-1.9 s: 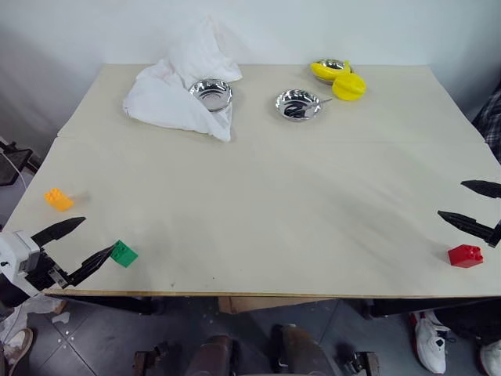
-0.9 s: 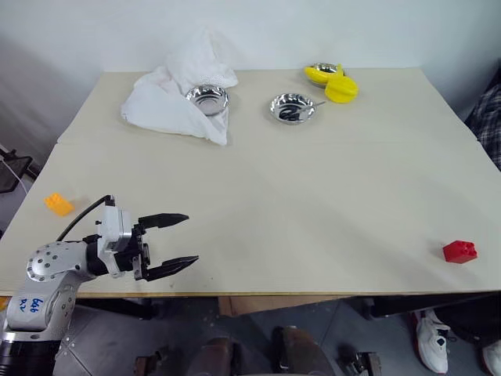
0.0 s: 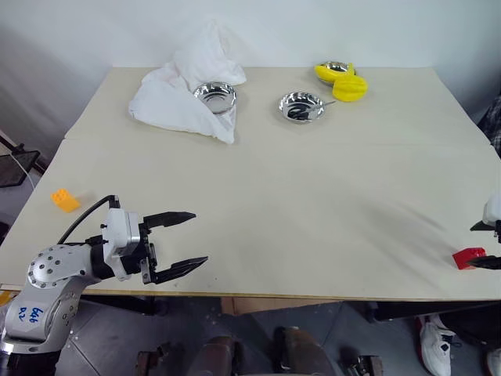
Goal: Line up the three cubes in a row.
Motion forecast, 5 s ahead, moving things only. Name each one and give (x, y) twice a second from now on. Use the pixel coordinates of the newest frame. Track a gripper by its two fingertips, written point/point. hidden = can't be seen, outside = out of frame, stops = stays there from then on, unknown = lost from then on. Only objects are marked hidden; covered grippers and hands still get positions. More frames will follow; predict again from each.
red toy block: (466, 256) (466, 256) (468, 255) (428, 240) (369, 226) (340, 221) (333, 219) (332, 219) (337, 221) stops
left gripper: (196, 215)/(208, 258) (196, 211)/(208, 253) (195, 209)/(208, 251) (190, 209)/(204, 251) (182, 215)/(196, 257) (183, 221)/(196, 263) (185, 221)/(198, 262) (186, 218)/(199, 259) (186, 218)/(198, 259) (160, 221)/(175, 258) (61, 249)/(92, 269)
right gripper: (470, 230)/(467, 262) (469, 234)/(472, 269) (466, 240)/(468, 265) (422, 229)/(424, 247) (362, 216)/(366, 234) (334, 212)/(339, 229) (327, 211)/(331, 227) (325, 208)/(329, 225) (325, 197)/(329, 222) (337, 188)/(339, 220) (369, 190)/(365, 229)

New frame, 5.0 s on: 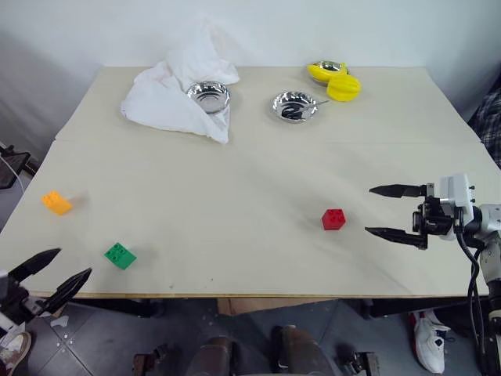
green toy block: (123, 254) (123, 254) (123, 254) (136, 247) (213, 208) (279, 207) (287, 219) (282, 218) stops
left gripper: (61, 249)/(92, 269) (86, 257)/(114, 279) (112, 248)/(143, 269) (129, 240)/(150, 253) (207, 202)/(222, 219) (278, 202)/(284, 219) (286, 211)/(289, 231) (239, 205)/(244, 232) (70, 243)/(107, 250) (6, 239)/(54, 232) (29, 203)/(68, 195)
right gripper: (369, 190)/(365, 229) (370, 190)/(368, 231) (352, 219)/(359, 267) (349, 229)/(357, 278) (376, 229)/(376, 273) (394, 232)/(390, 276) (391, 241)/(387, 287) (375, 232)/(372, 276) (336, 220)/(338, 265) (319, 216)/(324, 262) (316, 217)/(323, 263)

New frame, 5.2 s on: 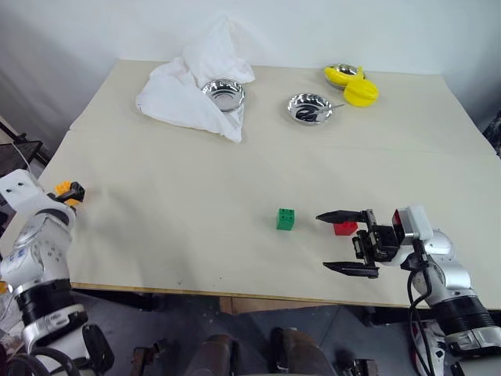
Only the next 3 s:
orange toy block: (61, 200) (66, 193) (121, 193) (221, 210) (230, 211) stops
left gripper: (44, 188)/(77, 183) (53, 188)/(84, 185) (113, 191)/(130, 195) (219, 202)/(225, 220) (231, 202)/(234, 222) (219, 200)/(221, 229) (155, 215)/(161, 249)
right gripper: (315, 218)/(323, 263) (314, 223)/(320, 268) (341, 223)/(343, 268) (391, 226)/(387, 271) (387, 238)/(382, 288) (384, 235)/(380, 282) (397, 227)/(391, 267)

